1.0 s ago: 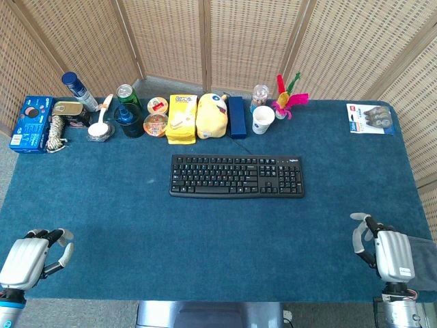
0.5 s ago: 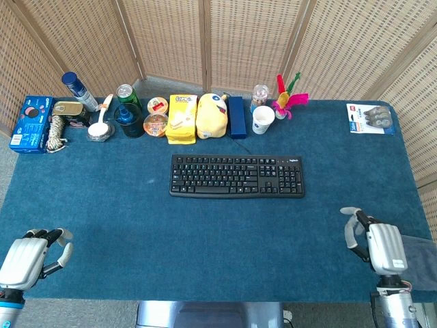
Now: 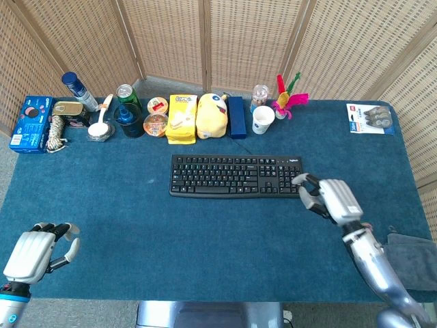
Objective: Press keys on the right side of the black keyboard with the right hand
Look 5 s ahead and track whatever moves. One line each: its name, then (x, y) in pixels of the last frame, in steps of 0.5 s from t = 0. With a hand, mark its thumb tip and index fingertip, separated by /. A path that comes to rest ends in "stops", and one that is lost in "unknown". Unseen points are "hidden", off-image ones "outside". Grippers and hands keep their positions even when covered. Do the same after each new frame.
left robot hand: (77, 239)/(79, 232) (84, 238)/(84, 231) (86, 237)/(85, 232) (85, 238)/(84, 232) (83, 238)/(82, 233) (81, 238)/(81, 233) (80, 239)/(80, 234) (80, 239)/(80, 233) (80, 240)/(80, 234) (73, 245)/(74, 240) (67, 251)/(68, 245)
right robot hand: (301, 188)/(293, 182) (274, 170)/(269, 172) (267, 165)/(265, 170) (268, 167)/(266, 172) (267, 169)/(265, 174) (266, 169)/(264, 175) (266, 169)/(264, 176) (265, 168)/(263, 174) (273, 164)/(271, 167) (307, 175)/(301, 171) (340, 193)/(329, 185)

